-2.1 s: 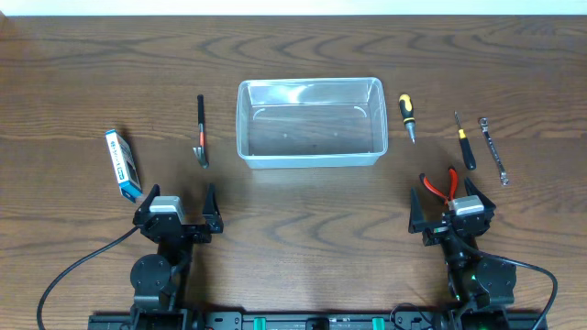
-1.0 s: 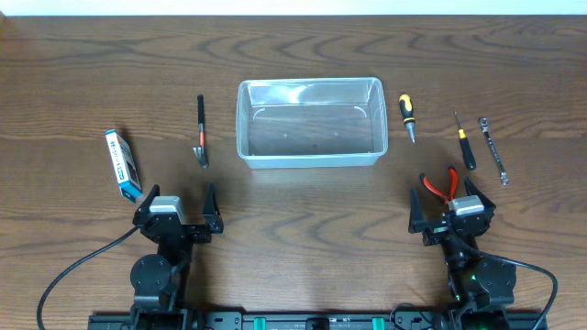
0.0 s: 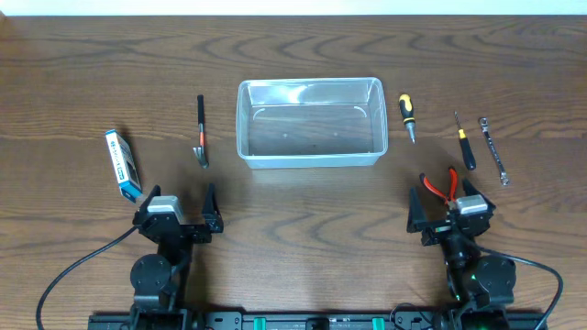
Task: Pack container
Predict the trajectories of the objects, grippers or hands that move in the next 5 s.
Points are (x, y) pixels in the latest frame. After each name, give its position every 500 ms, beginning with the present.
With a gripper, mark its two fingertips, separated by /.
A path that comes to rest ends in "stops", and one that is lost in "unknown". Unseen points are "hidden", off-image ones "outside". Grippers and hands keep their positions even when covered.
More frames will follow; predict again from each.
robot's left gripper: (163, 187)/(210, 186) (149, 187)/(201, 183) (151, 180)/(203, 175) (136, 184)/(189, 177) stops
robot's right gripper: (411, 189)/(460, 180) (428, 177)/(481, 175) (421, 182)/(470, 174) (416, 191)/(457, 177) (422, 188)/(462, 175) (416, 196)/(453, 181) (406, 197)/(442, 181) (411, 202)/(441, 189) (416, 200)/(436, 192) (421, 197)/(430, 194) (423, 190)/(424, 190)

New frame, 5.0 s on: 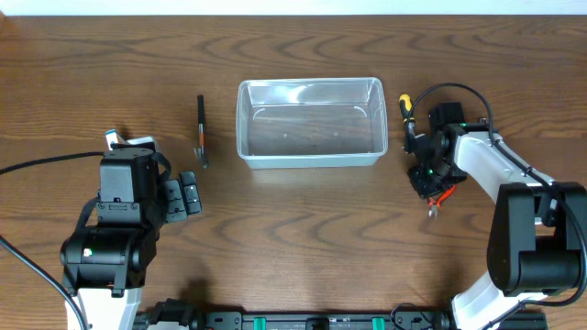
red-handled pliers: (437, 192) (434, 181) (442, 112) hidden hidden hidden (317, 138) stops
robot's right gripper: (423, 190)/(424, 190) (421, 177)/(421, 177) (425, 102)/(425, 102) (326, 92)/(327, 91) (315, 135)/(315, 134) (314, 146)/(321, 125) (407, 55)/(461, 37) (411, 104)/(453, 97) (399, 117)/(437, 108) (397, 124)/(433, 115) (402, 121)/(425, 115)

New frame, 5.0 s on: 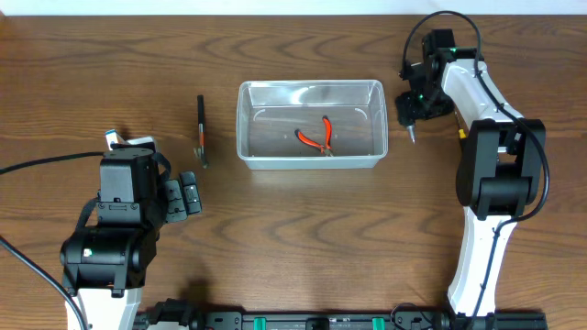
stubby yellow and black screwdriver: (407, 116) (411, 116) (412, 115) (416, 56) (341, 93) (316, 122) (311, 126) stops
robot's right gripper: (402, 121)/(425, 115) (405, 120)/(418, 117) (408, 119)/(414, 117) (415, 60)/(423, 58) (324, 102)/(328, 94) (320, 128)/(323, 117) (325, 114)/(337, 90) (473, 89)/(529, 82) (457, 148)/(501, 141) (447, 147)/(488, 138) (442, 154)/(480, 146)

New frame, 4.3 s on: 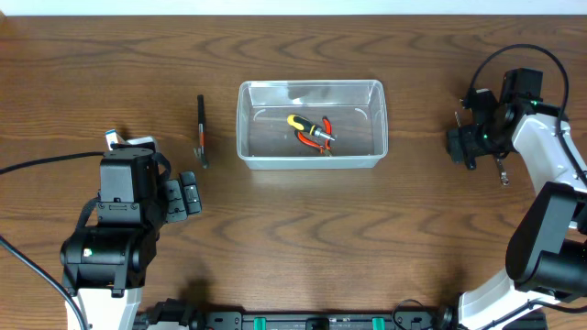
thin black and yellow screwdriver: (465, 143) (465, 143) (465, 143) (463, 137) (454, 110) (444, 82) (396, 82) (331, 114) (337, 122) (344, 116) (343, 120)
robot's right gripper: (449, 149)/(490, 140) (442, 154)/(481, 146) (441, 155)/(476, 147) (449, 153)/(467, 149) (455, 151)/(460, 150) (449, 147)/(454, 146) (362, 80)/(366, 75) (342, 131)/(343, 127) (338, 143)/(349, 113) (444, 87)/(493, 58) (485, 144)/(538, 142)

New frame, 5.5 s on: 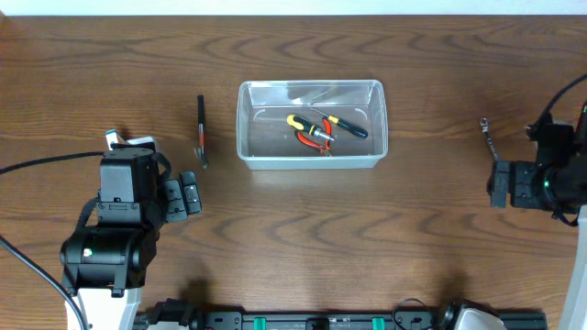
metal wrench: (494, 151) (494, 151) (494, 151) (493, 152) (492, 153) (491, 153) (488, 152) (417, 145) (347, 137) (317, 144) (315, 162)
robot's right gripper: (491, 186)/(550, 192) (504, 166)/(553, 170) (489, 159)/(531, 154) (476, 169)/(510, 164) (484, 168)/(501, 165) (491, 167)/(494, 166) (491, 166)/(493, 165) (455, 91)/(457, 90) (333, 119)/(334, 118) (333, 146)/(336, 135) (335, 108)/(356, 74)

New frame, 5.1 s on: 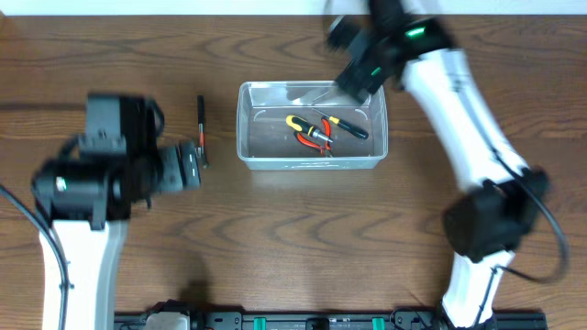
small hammer with black and red handle: (201, 132) (201, 132) (201, 132) (201, 132) (201, 132) (201, 132) (201, 132) (201, 132) (201, 132) (199, 135) (256, 106)
robot's left gripper: (134, 161)/(190, 155) (163, 130)/(211, 130) (179, 147)/(221, 148) (183, 163)/(223, 163) (184, 157)/(223, 158) (185, 162)/(224, 162) (189, 160)/(220, 161) (198, 160)/(211, 160) (203, 160)/(206, 160) (204, 164)/(204, 164) (208, 99)/(209, 99)
robot's right gripper: (350, 78)/(382, 44) (455, 62)/(506, 53) (462, 61)/(514, 55) (462, 63)/(513, 56) stops

